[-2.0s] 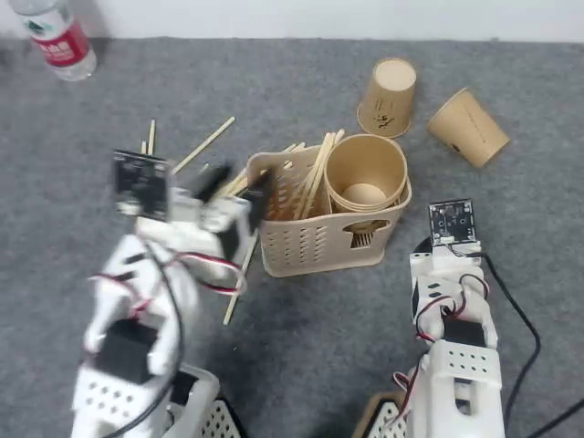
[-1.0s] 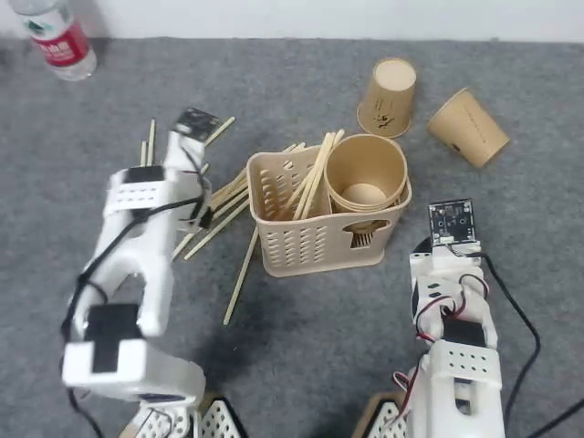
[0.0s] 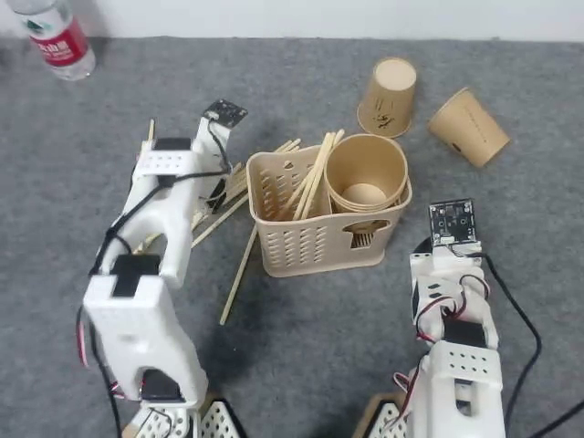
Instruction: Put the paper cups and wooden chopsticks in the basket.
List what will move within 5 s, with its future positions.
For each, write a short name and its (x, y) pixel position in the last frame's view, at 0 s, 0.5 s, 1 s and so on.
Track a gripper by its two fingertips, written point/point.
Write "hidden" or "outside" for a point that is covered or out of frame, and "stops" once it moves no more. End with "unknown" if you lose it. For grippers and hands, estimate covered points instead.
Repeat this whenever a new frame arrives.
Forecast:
wooden chopstick: (189, 209) (190, 206) (190, 204) (163, 195) (183, 142) (215, 78) (249, 119) (283, 161) (304, 186) stops
left gripper: (185, 197)/(207, 215) (187, 197)/(205, 214) (190, 200)/(199, 209) (167, 188)/(174, 195) (182, 141)/(193, 144) (208, 86)/(225, 85) (238, 103)/(262, 106) (268, 120)/(299, 127) (259, 131)/(296, 137) (116, 161)/(153, 158) (106, 182)/(139, 177)

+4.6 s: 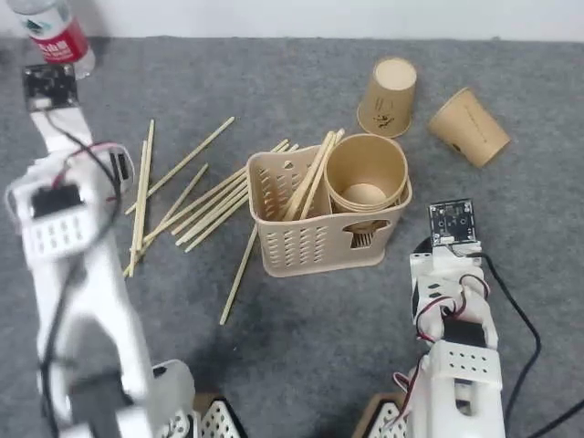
wooden chopstick: (146, 184) (146, 184) (146, 184) (146, 184) (146, 184) (144, 183) (151, 175) (173, 157) (220, 130) (268, 96) (287, 127)
wooden chopstick: (138, 209) (138, 209) (138, 209) (138, 209) (136, 211) (125, 221) (119, 227) (119, 227) hidden hidden hidden
left gripper: (84, 169)/(120, 164) (111, 185)/(143, 181) (131, 177)/(163, 173) (132, 169)/(158, 166) (139, 171)/(156, 170) (142, 171)/(153, 173) (152, 164)/(161, 168) (175, 146)/(185, 151) (211, 129)/(226, 129) (263, 95)/(279, 97) (216, 131)/(238, 133)
right gripper: (429, 239)/(443, 238) (429, 239)/(443, 238) (416, 247)/(430, 244) stops

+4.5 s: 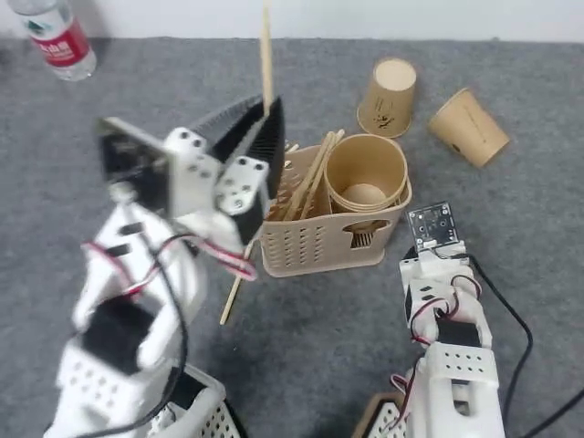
wooden chopstick: (268, 96) (287, 127) (305, 159) (319, 184) stops
wooden chopstick: hidden hidden hidden (182, 165) (182, 165) (180, 164) (179, 163) (178, 162) (204, 140) (229, 119) (246, 121)
left gripper: (263, 95)/(279, 97) (216, 131)/(238, 133) (168, 167)/(198, 168) (134, 191)/(168, 193) (148, 169)/(178, 173) (159, 159)/(182, 166) (164, 161)/(181, 168) (170, 162)/(180, 170) (188, 161)/(199, 168) (205, 160)/(218, 166) (230, 157)/(242, 162)

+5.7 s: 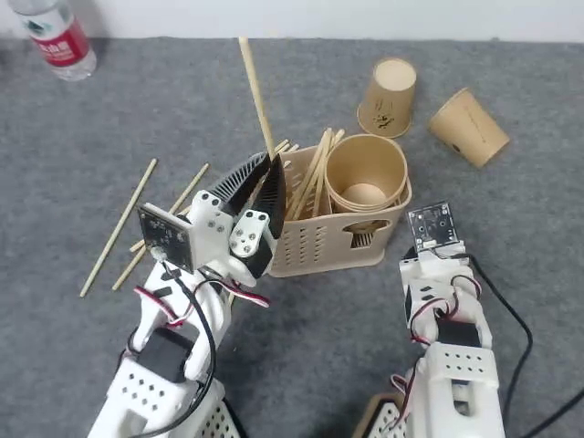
beige plastic basket: (327, 210) (327, 210) (292, 208) (297, 207) (335, 211) (349, 213) stops
stack of brown paper cups: (365, 185) (365, 185) (306, 183) (317, 183) (372, 187) (386, 189) stops
brown paper cup: (468, 128) (468, 128) (468, 128) (468, 128) (468, 128) (468, 128) (468, 128) (468, 128) (468, 128) (490, 148) (524, 177)
wooden chopstick: (308, 185) (308, 185) (260, 184) (265, 184) (314, 186) (330, 187) stops
wooden chopstick: (304, 185) (304, 185) (256, 184) (262, 184) (310, 185) (326, 185) stops
wooden chopstick: (319, 184) (319, 184) (267, 183) (270, 182) (318, 183) (332, 183) stops
wooden chopstick: (266, 130) (272, 173) (239, 193) (239, 189) (297, 187) (324, 186) stops
wooden chopstick: (310, 186) (310, 186) (263, 185) (268, 185) (318, 188) (335, 189) stops
wooden chopstick: (306, 182) (306, 182) (264, 181) (272, 182) (318, 184) (333, 184) stops
left gripper: (267, 152)/(278, 155) (269, 163)/(290, 166) (199, 182)/(219, 186) (184, 175)/(204, 175) (183, 157)/(206, 150) (155, 202)/(175, 193) (148, 237)/(166, 227) (149, 237)/(168, 227) (153, 236)/(173, 227) stops
right gripper: (414, 247)/(429, 245) (414, 247)/(429, 245) (414, 247)/(429, 245) (414, 247)/(429, 245) (414, 247)/(429, 245) (452, 239)/(468, 239) (486, 193)/(509, 192) (476, 140)/(503, 133) (450, 126)/(477, 111) (454, 140)/(480, 125) (473, 157)/(498, 144)

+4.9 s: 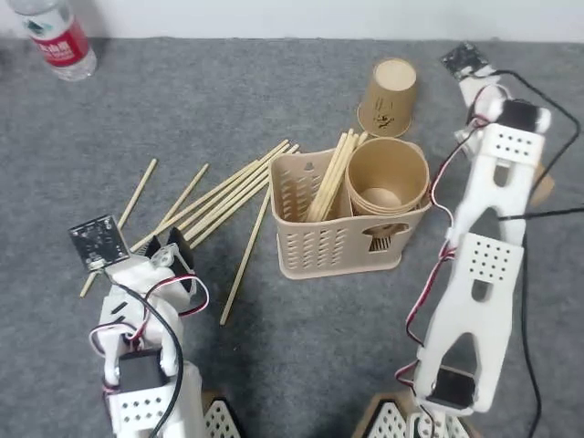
brown paper cup: (518, 175) (547, 185) (564, 192) (564, 192) (564, 192) (564, 192) (564, 192) hidden hidden (459, 140) (427, 157)
right gripper: (473, 157)/(498, 144) outside outside outside (542, 191)/(573, 185) (540, 201)/(565, 194) (555, 196)/(568, 192) (557, 184)/(569, 180) (512, 173)/(524, 168) (440, 175)/(452, 169) (411, 181)/(422, 175)

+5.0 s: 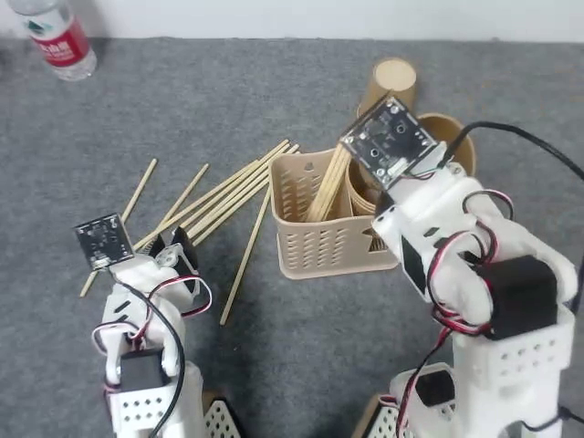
beige plastic basket: (349, 213) (349, 213) (357, 209) (377, 200) (397, 191) (422, 193) (444, 200) stops
stack of brown paper cups: (386, 188) (386, 188) (396, 186) (422, 182) (448, 178) (468, 178) (483, 181) (489, 185) stops
brown paper cup: (427, 157) (402, 168) (399, 174) (428, 169) (457, 165) (477, 165) (490, 169) (497, 173) stops
wooden chopstick: (330, 187) (330, 187) (340, 183) (365, 174) (391, 164) (412, 167) (428, 177) (432, 179) stops
wooden chopstick: (326, 185) (326, 185) (336, 181) (360, 172) (385, 162) (407, 165) (423, 175) (427, 177) stops
wooden chopstick: (332, 183) (332, 183) (342, 180) (366, 171) (391, 162) (413, 165) (430, 175) (434, 177) stops
wooden chopstick: (324, 186) (324, 186) (334, 182) (358, 172) (383, 162) (405, 165) (422, 175) (426, 177) stops
wooden chopstick: (335, 189) (335, 189) (345, 185) (370, 176) (394, 167) (416, 170) (432, 178) (436, 181) stops
wooden chopstick: (333, 184) (333, 184) (343, 181) (369, 173) (395, 166) (416, 168) (432, 176) (436, 178) stops
right gripper: (411, 181)/(422, 175) (412, 173)/(426, 168) (424, 168)/(440, 165) (452, 168)/(467, 166) (480, 169)/(495, 167) (501, 171)/(516, 170) (515, 171)/(531, 171) (515, 162)/(542, 162) (435, 172)/(473, 167) (433, 157)/(470, 155) (412, 189)/(447, 183)

